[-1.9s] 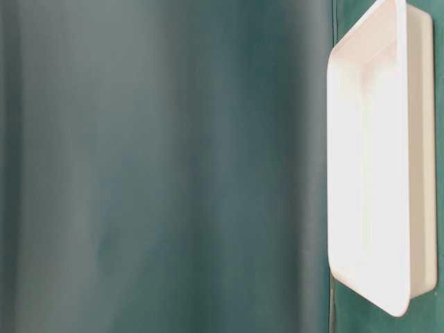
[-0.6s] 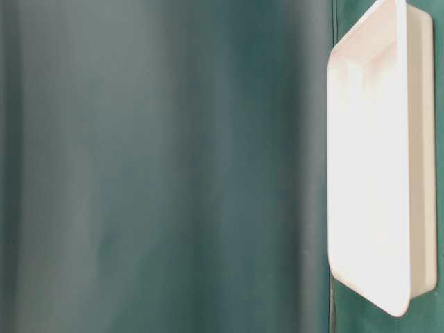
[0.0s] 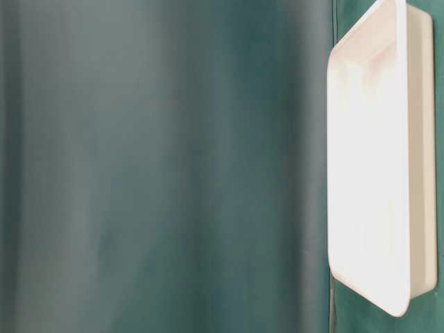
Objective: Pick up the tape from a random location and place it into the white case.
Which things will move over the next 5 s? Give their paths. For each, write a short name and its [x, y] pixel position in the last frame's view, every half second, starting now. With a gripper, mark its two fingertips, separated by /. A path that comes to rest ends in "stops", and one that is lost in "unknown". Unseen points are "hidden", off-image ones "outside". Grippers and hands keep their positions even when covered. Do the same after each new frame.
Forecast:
left gripper: outside outside outside outside [96, 217]/[126, 172] [85, 113]/[115, 93] [171, 70]/[173, 59] [302, 72]/[264, 54] [365, 120]/[308, 86] [374, 133]/[314, 95] [384, 128]/[309, 60]

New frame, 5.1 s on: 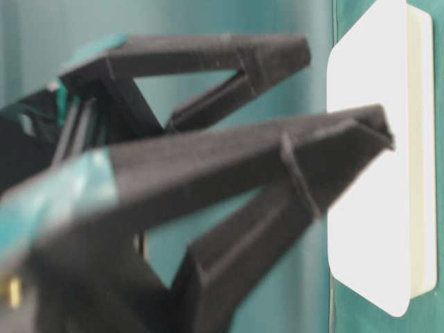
left gripper: [387, 127]/[307, 51] [422, 143]/[309, 15] [432, 135]/[317, 0] [441, 150]/[353, 0] outside outside outside outside outside outside outside

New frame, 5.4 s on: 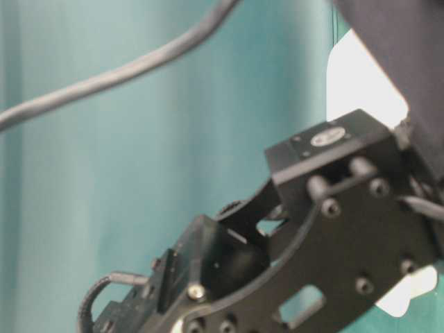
teal tape roll: hidden hidden hidden hidden [219, 184] [226, 189] [228, 191] [223, 140] [217, 117] [216, 122] [217, 130]
left gripper: outside outside outside outside [187, 128]/[163, 49] [196, 138]/[171, 56] [198, 140]/[174, 58] [201, 111]/[186, 52] [207, 111]/[197, 76] [210, 120]/[203, 100] [211, 128]/[206, 114]

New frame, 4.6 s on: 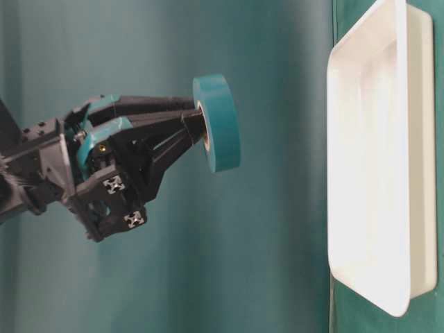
teal tape roll: [216, 123] [217, 132] [218, 141] [247, 147] [283, 154] [322, 161] [360, 169] [367, 166] [386, 166] stops
left gripper: [210, 122]/[205, 105] [211, 130]/[207, 117] [212, 139]/[208, 128] [242, 145]/[238, 135] [279, 151]/[273, 142] [318, 158]/[310, 150] [356, 165]/[348, 158] [360, 163]/[347, 156] [365, 164]/[334, 152] [358, 160]/[325, 148] [313, 170]/[283, 154]

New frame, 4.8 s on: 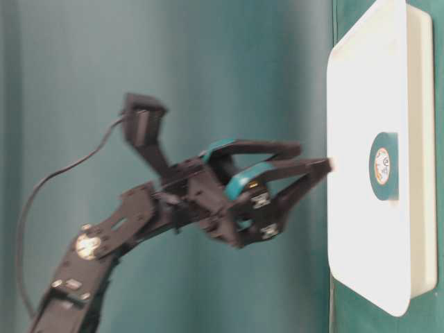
left gripper: [331, 165]/[300, 149] [283, 177]/[256, 161] [281, 183]/[254, 165] [288, 193]/[258, 169] [282, 230]/[252, 196] [233, 288]/[213, 250] outside outside outside outside outside

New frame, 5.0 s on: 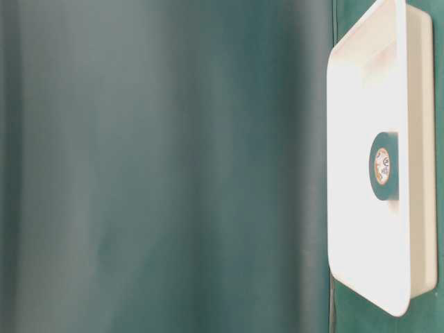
right gripper: outside [204, 35]/[192, 71] [205, 79]/[193, 107] [231, 101]/[218, 123] [279, 77]/[260, 101] [300, 63]/[278, 88] [300, 63]/[278, 90] [338, 71]/[309, 96] [399, 83]/[364, 104] [431, 98]/[421, 113] [443, 107]/[443, 122]

